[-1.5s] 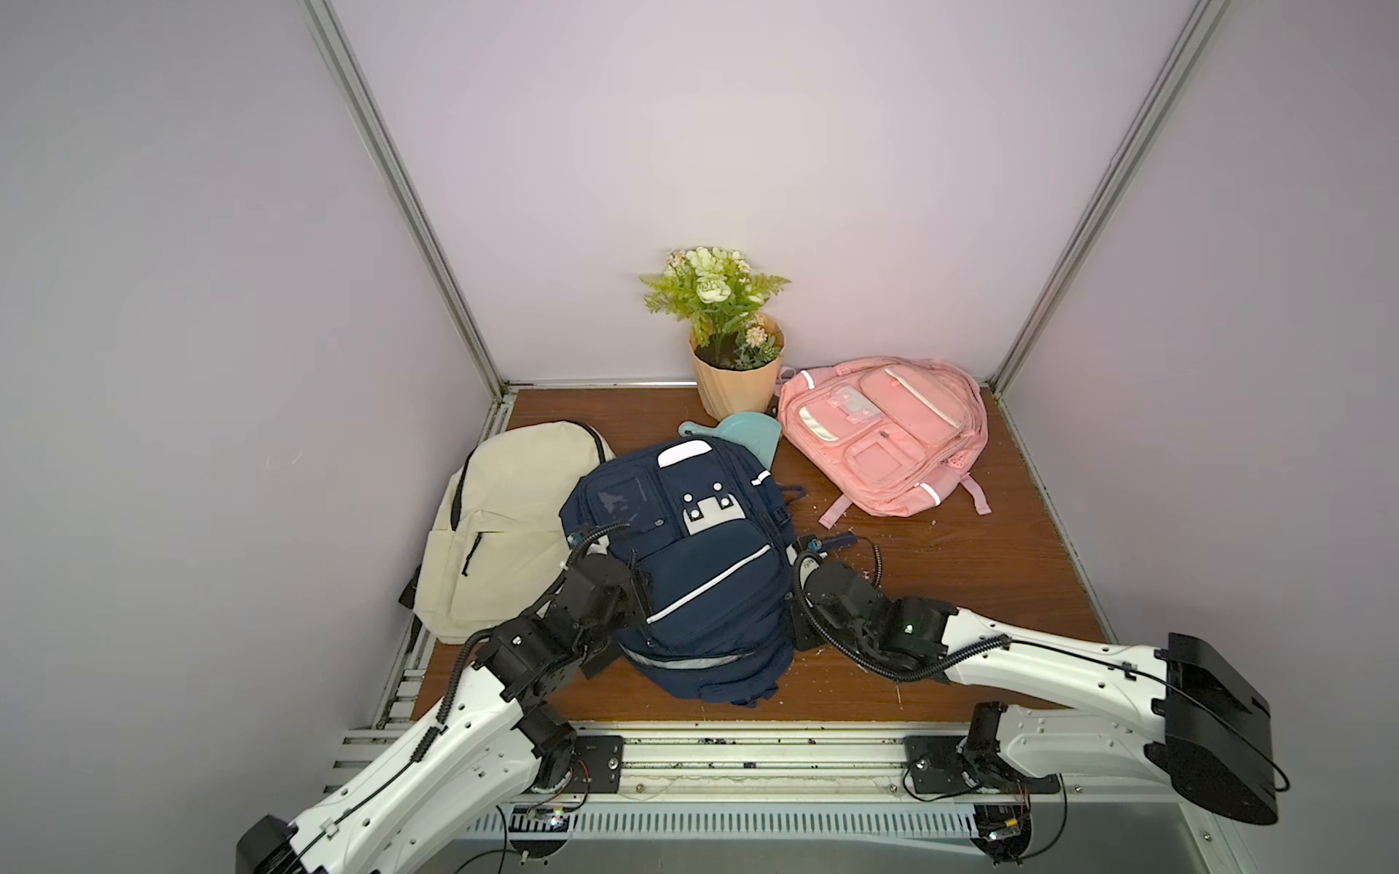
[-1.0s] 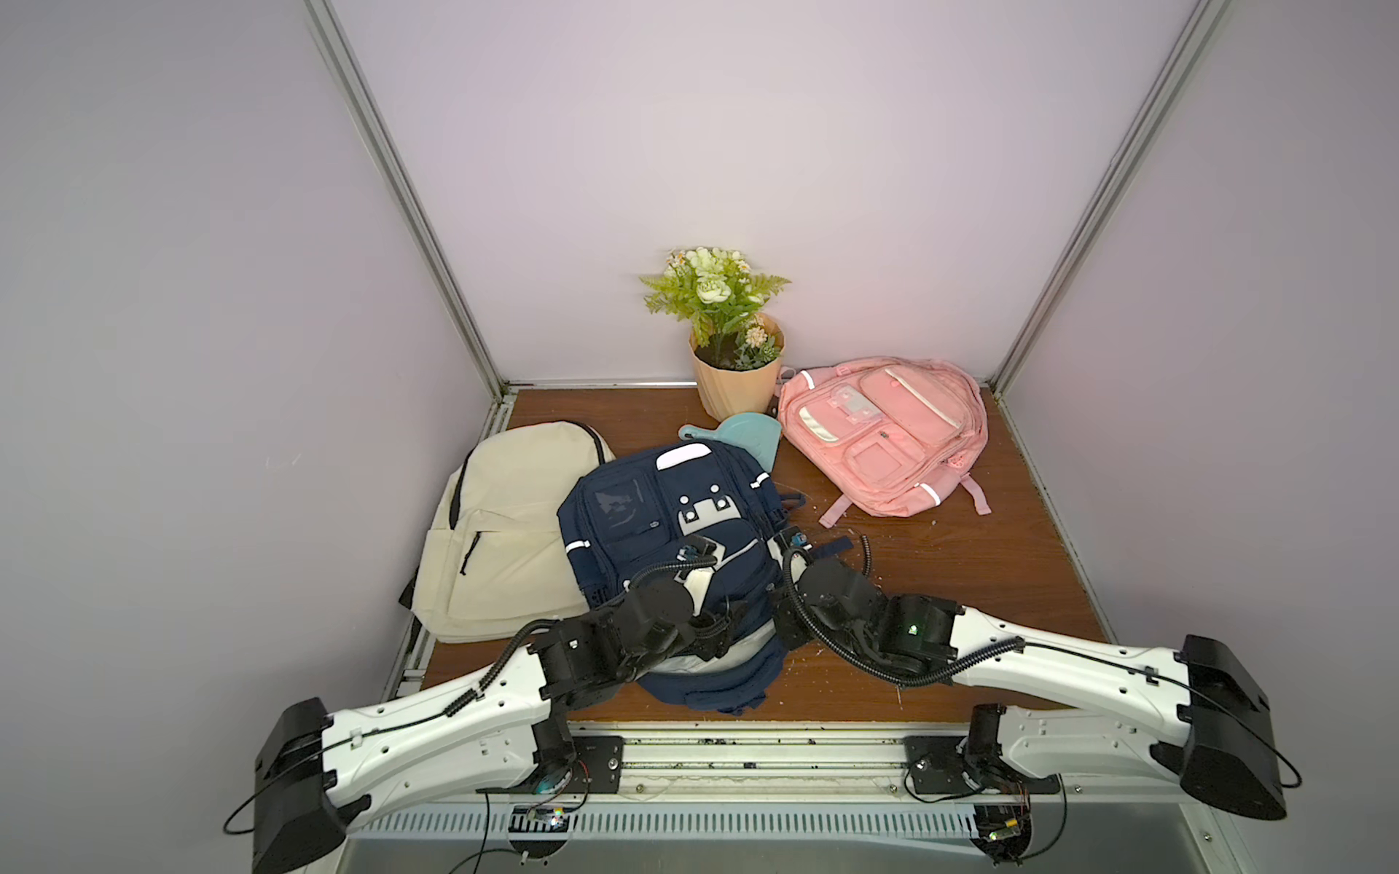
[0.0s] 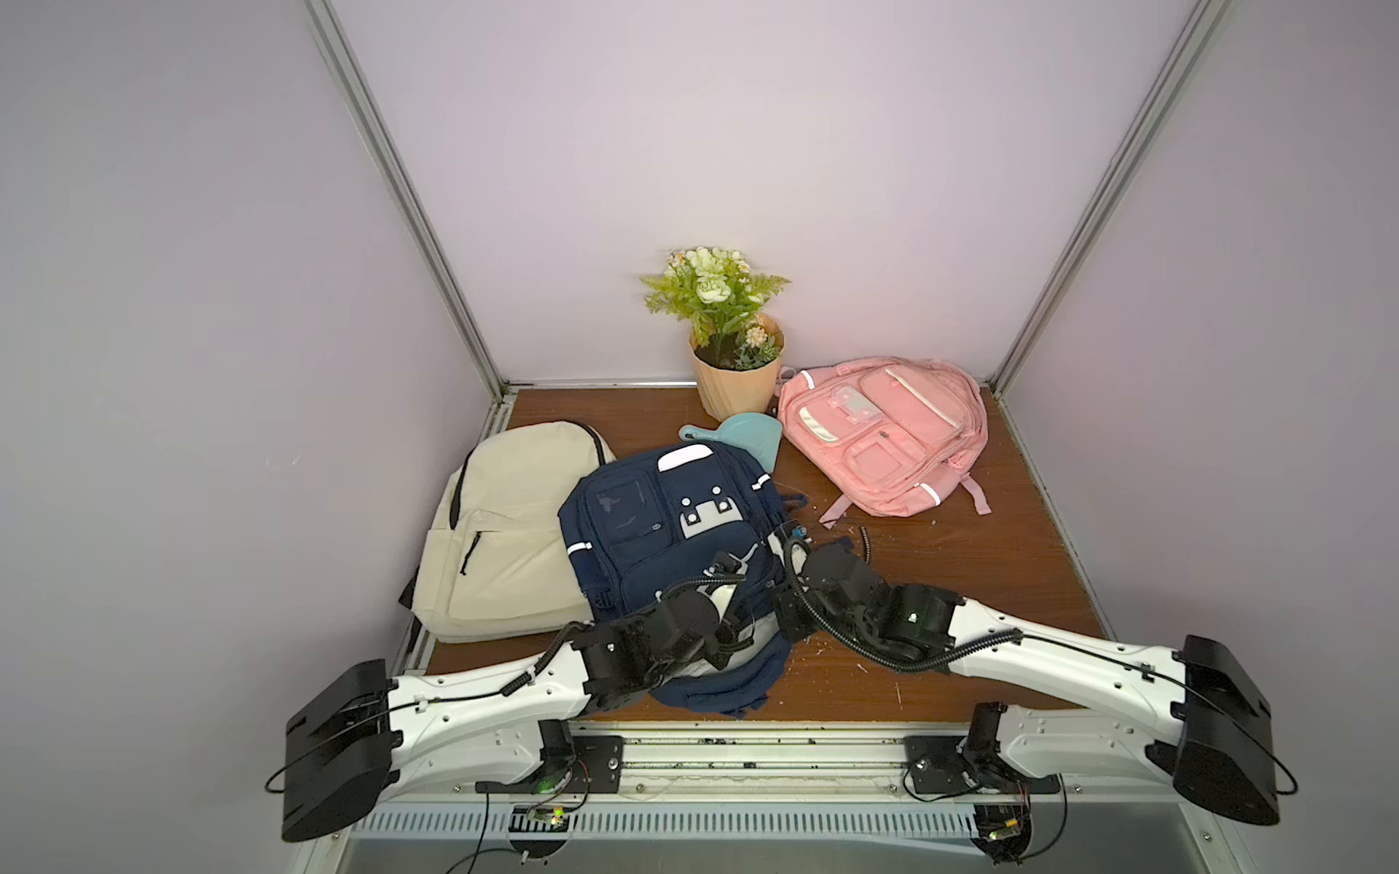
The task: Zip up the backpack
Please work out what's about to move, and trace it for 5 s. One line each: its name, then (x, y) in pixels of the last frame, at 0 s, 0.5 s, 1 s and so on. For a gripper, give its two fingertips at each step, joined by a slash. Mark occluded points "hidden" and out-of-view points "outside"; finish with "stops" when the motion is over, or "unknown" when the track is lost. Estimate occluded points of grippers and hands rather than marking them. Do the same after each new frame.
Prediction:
left gripper: (745, 631)/(741, 642) (740, 633)/(736, 644) (735, 635)/(731, 646) (735, 637)/(731, 648) (736, 639)/(732, 650) (741, 644)/(737, 655) (753, 653)/(749, 664) (754, 640)/(750, 650) (695, 587)/(699, 599) (635, 538)/(649, 550) (634, 533)/(647, 544)
right gripper: (776, 605)/(776, 594) (779, 596)/(778, 585) (782, 587)/(780, 576) (781, 580)/(779, 569) (779, 572)/(777, 562) (776, 562)/(774, 551) (772, 547)/(770, 536) (785, 529)/(785, 517) (798, 568)/(799, 554) (799, 621)/(802, 606) (787, 640)/(789, 625)

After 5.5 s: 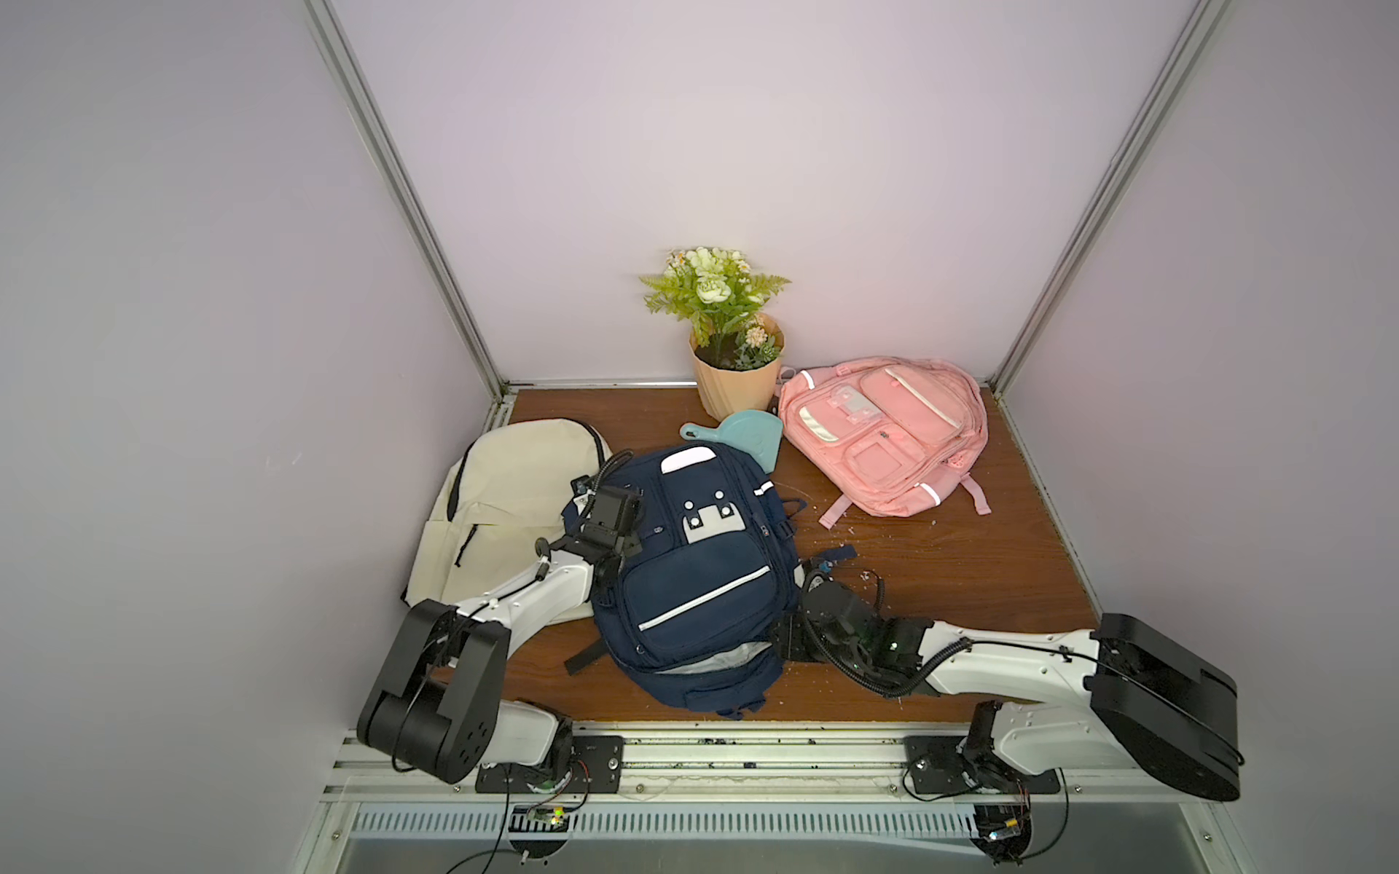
navy blue backpack: (689, 575) (694, 579) (710, 574) (722, 554) (728, 541) (732, 541) (732, 542) (739, 541) stops
left gripper: (623, 540)/(636, 548) (619, 560)/(630, 569) (625, 581)/(633, 589) (651, 593)/(660, 601) (683, 594)/(692, 603) (667, 582)/(675, 591) (636, 565)/(645, 574) (638, 570)/(647, 579) (643, 581)/(651, 590) (643, 587)/(651, 596) (643, 594)/(651, 603)
right gripper: (776, 642)/(778, 629) (795, 635)/(797, 622) (815, 585)/(815, 572) (815, 522)/(815, 509) (790, 540)/(790, 527) (786, 626)/(786, 612) (818, 639)/(819, 625) (838, 603)/(839, 590) (823, 596)/(823, 583) (788, 624)/(789, 611) (753, 653)/(755, 640)

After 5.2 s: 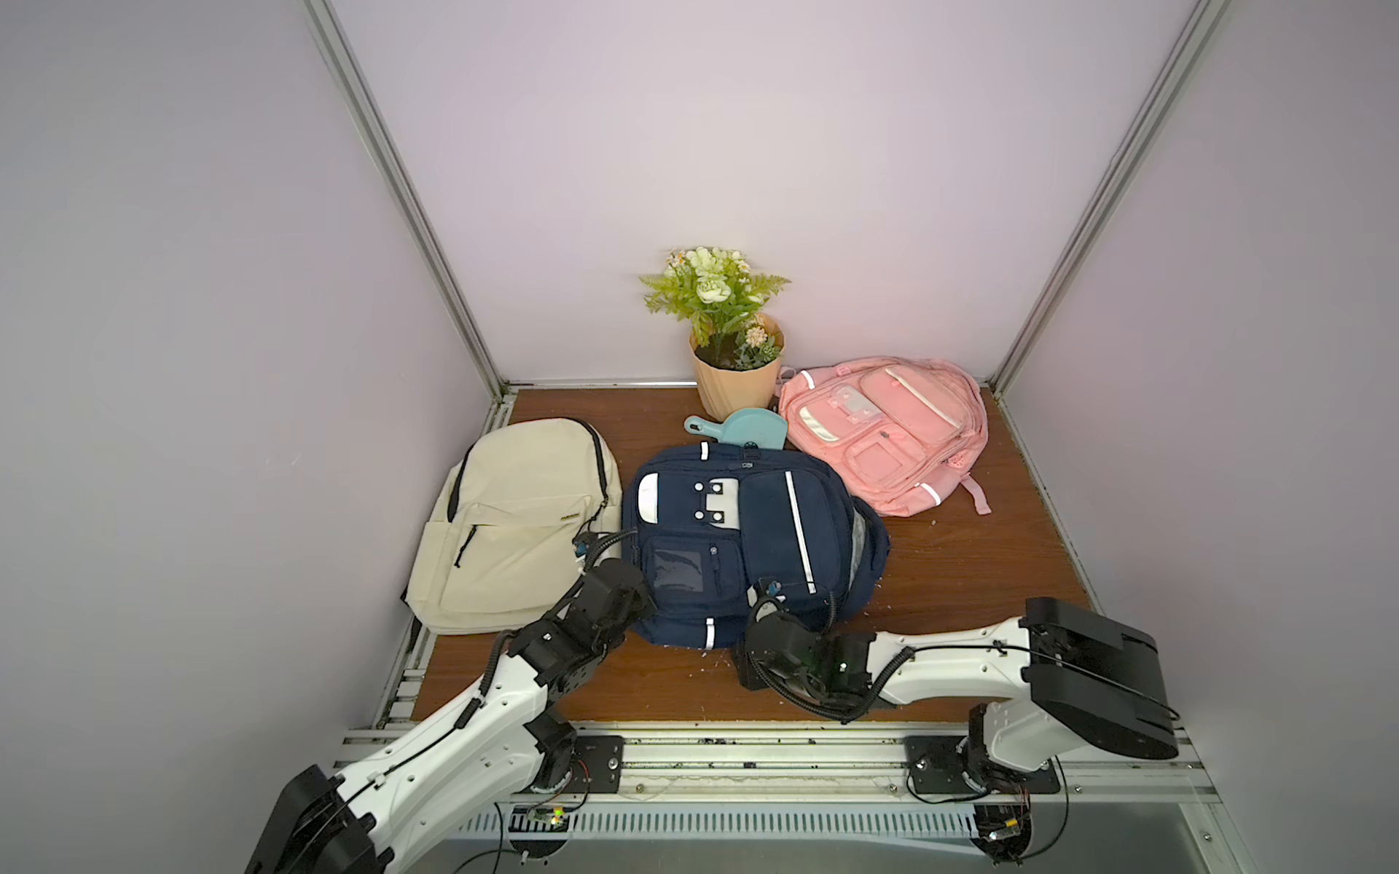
navy blue backpack: (750, 544) (748, 542) (746, 540) (730, 529) (721, 537) (714, 540) (708, 534) (702, 528) (697, 524) (696, 531) (695, 535)
left gripper: (643, 597)/(651, 605) (640, 585)/(648, 593) (637, 573)/(645, 581) (617, 541)/(626, 549) (626, 582)/(635, 593) (656, 621)/(665, 630) (653, 608)/(662, 617) (641, 583)/(650, 593) (636, 571)/(645, 582) (658, 607)/(667, 617) (675, 627)/(683, 637)
right gripper: (739, 664)/(741, 651) (771, 662)/(773, 648) (802, 660)/(805, 645) (812, 641)/(813, 625) (768, 643)/(769, 629) (748, 648)/(750, 635) (760, 648)/(762, 634) (777, 647)/(779, 633) (786, 649)/(788, 634) (759, 663)/(761, 647) (745, 671)/(747, 655)

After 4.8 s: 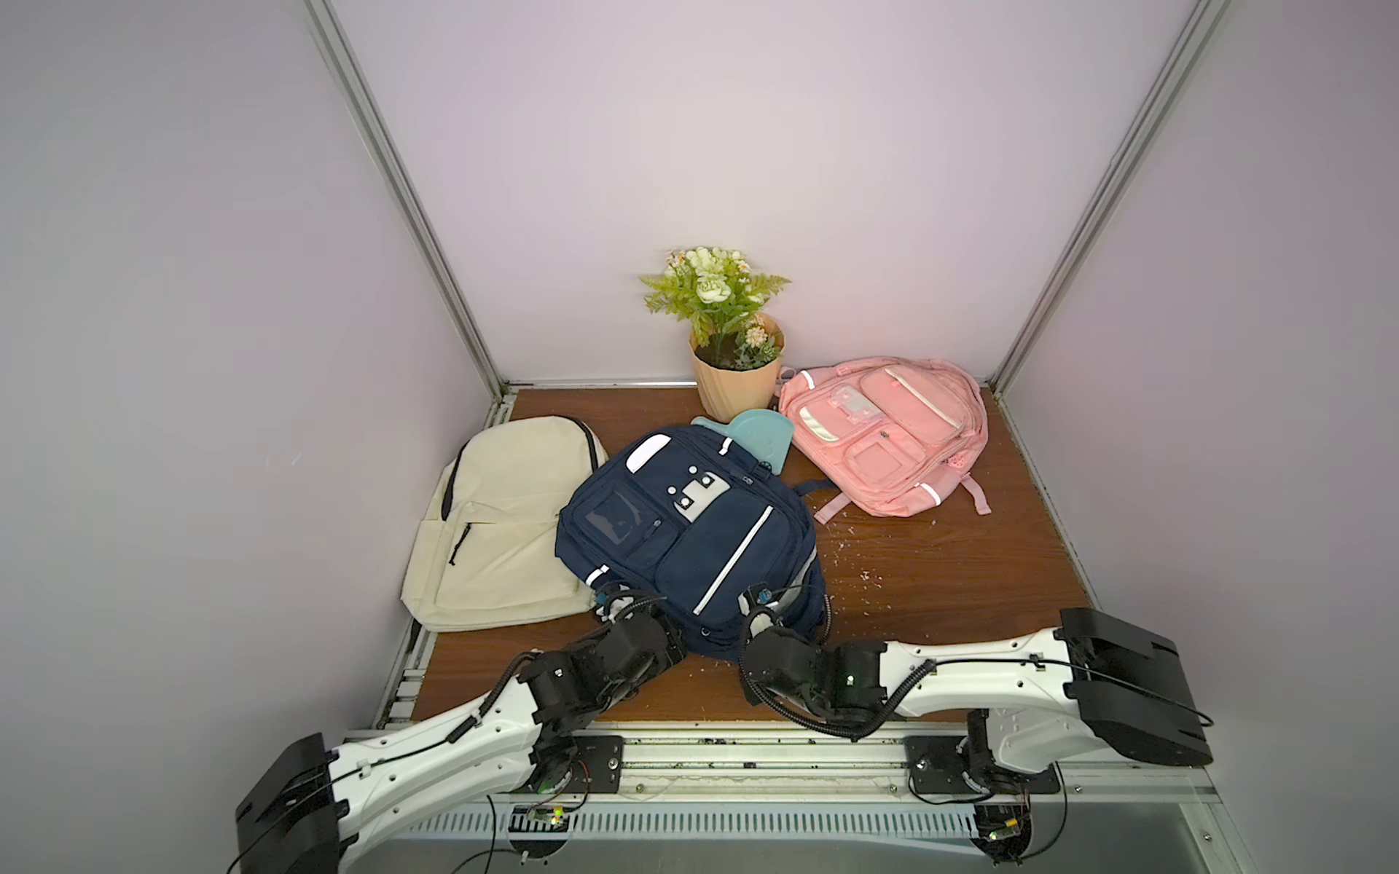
navy blue backpack: (695, 535) (695, 535) (687, 530) (676, 521) (679, 535) (683, 544) (683, 544) (681, 546) (680, 551) (681, 561) (677, 569)
left gripper: (671, 629)/(680, 638) (680, 624)/(688, 635) (660, 612)/(668, 622) (625, 581)/(634, 592) (680, 606)/(681, 622) (726, 630)/(720, 647) (737, 638)/(731, 652) (726, 637)/(722, 650) (714, 635)/(710, 649) (733, 624)/(728, 637) (751, 623)/(744, 636)
right gripper: (743, 671)/(745, 655) (747, 671)/(749, 655) (790, 633)/(791, 618) (790, 623)/(790, 605) (771, 635)/(771, 619) (764, 645)/(764, 630) (778, 641)/(778, 626) (791, 611)/(790, 596) (797, 577)/(795, 562) (791, 588)/(790, 572) (784, 593)/(784, 578)

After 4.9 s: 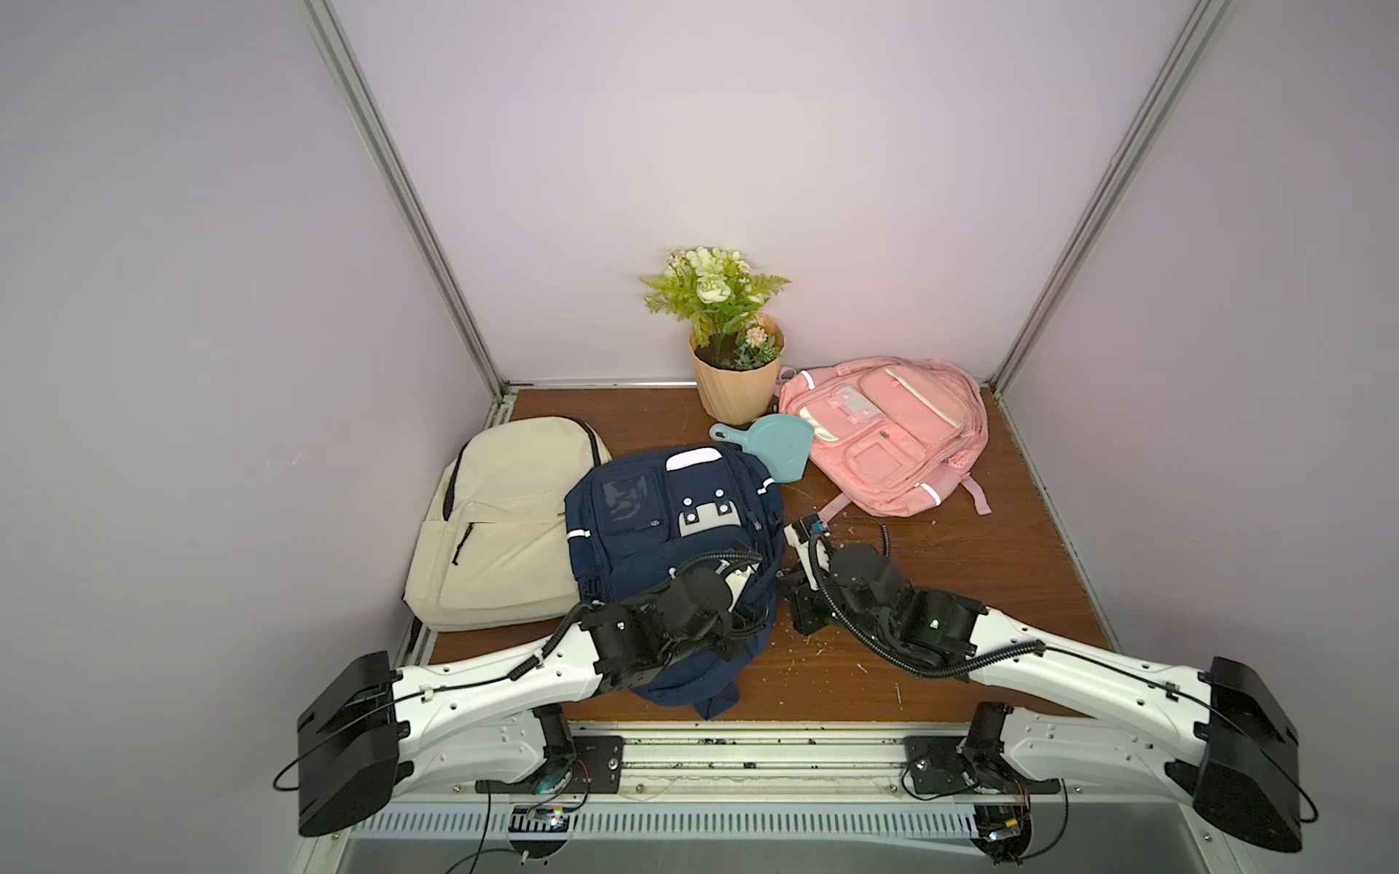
navy blue backpack: (675, 568) (682, 570) (684, 572) (689, 553) (697, 497) (687, 439) (690, 436) (687, 431) (665, 452) (654, 463) (625, 481)
left gripper: (752, 621)/(745, 634) (745, 634)/(739, 647) (741, 649)/(734, 660) (748, 609)/(742, 620) (774, 482)/(769, 495) (749, 381)/(742, 392) (751, 372)/(744, 383) (734, 353)/(725, 364) (654, 330)/(647, 350) (511, 437)/(544, 498) (538, 555)/(575, 553)
right gripper: (783, 597)/(783, 581) (791, 581)/(791, 566) (794, 548)/(794, 535) (803, 553)/(797, 531) (820, 579)/(809, 539) (781, 574)/(815, 547) (724, 552)/(755, 519) (725, 540)/(729, 505) (721, 500)/(717, 479) (713, 474)/(710, 461) (675, 507)/(673, 494)

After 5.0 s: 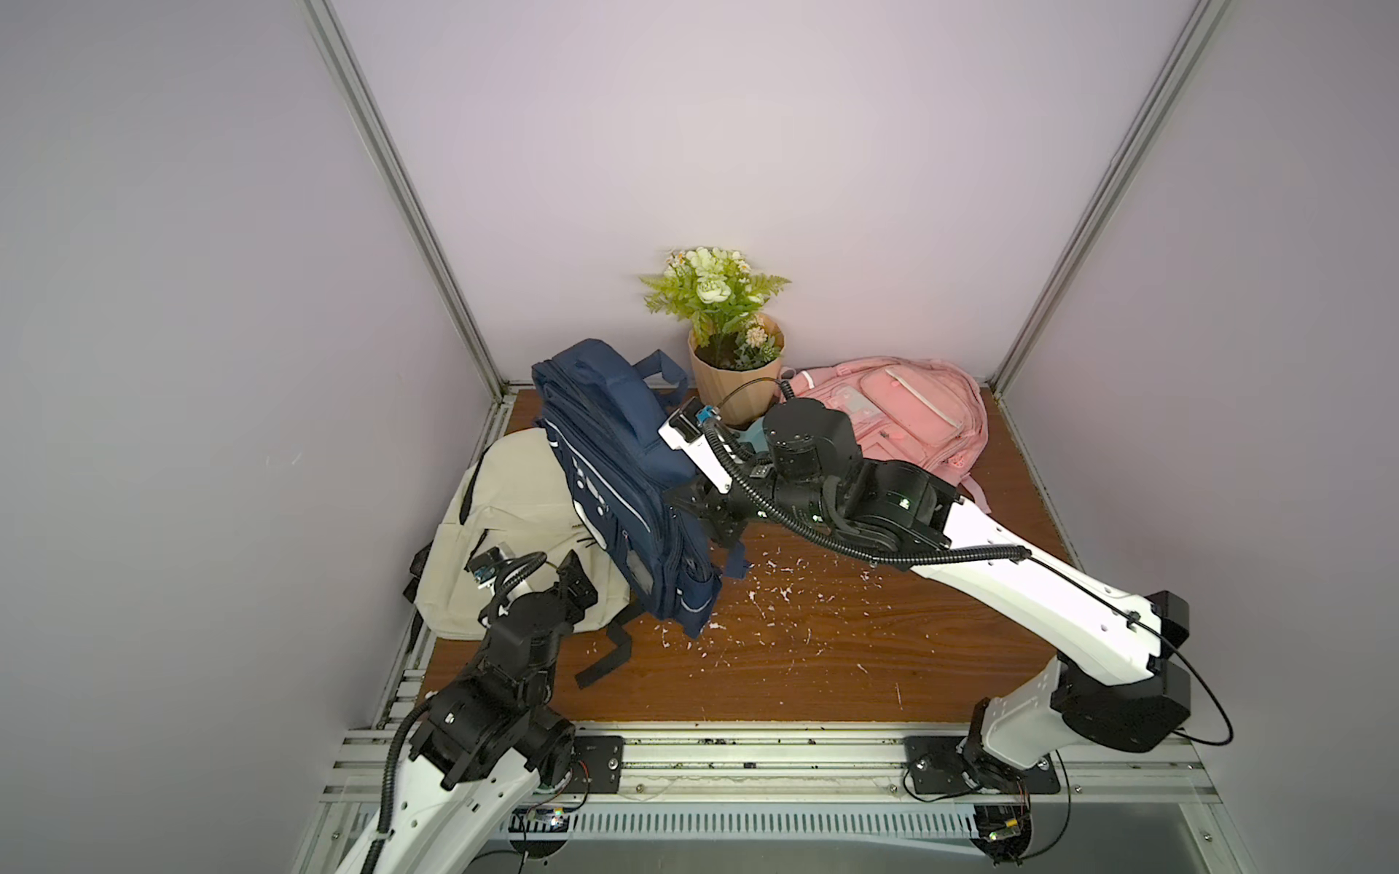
navy blue backpack: (625, 481) (614, 499) (630, 464) (618, 467) (597, 508) stops
cream backpack: (525, 535) (521, 535) (503, 527) stops
teal dustpan: (772, 446) (772, 446) (772, 446) (772, 446) (772, 446) (772, 446) (772, 446) (772, 446) (772, 446) (763, 454) (745, 470)
pink backpack: (883, 433) (883, 433) (883, 433) (883, 433) (883, 433) (883, 433) (883, 433) (883, 433) (883, 433) (882, 449) (881, 481)
left gripper: (538, 555)/(575, 553) (512, 571)/(549, 549) (547, 568)/(579, 564) (566, 573)/(600, 579) (572, 568)/(609, 571) (614, 555)/(641, 570) (665, 540)/(681, 572) (713, 525)/(721, 564) (746, 508)/(750, 545) (767, 512)/(770, 547) (800, 518)/(802, 548)
right gripper: (675, 507)/(673, 494) (655, 523)/(653, 510) (693, 437)/(691, 424) (690, 426)/(688, 413) (686, 477)/(677, 459) (763, 484)/(761, 462) (859, 478)/(868, 452) (873, 506)/(886, 481) (876, 517)/(887, 497) (890, 524)/(899, 509) (874, 570)/(883, 557)

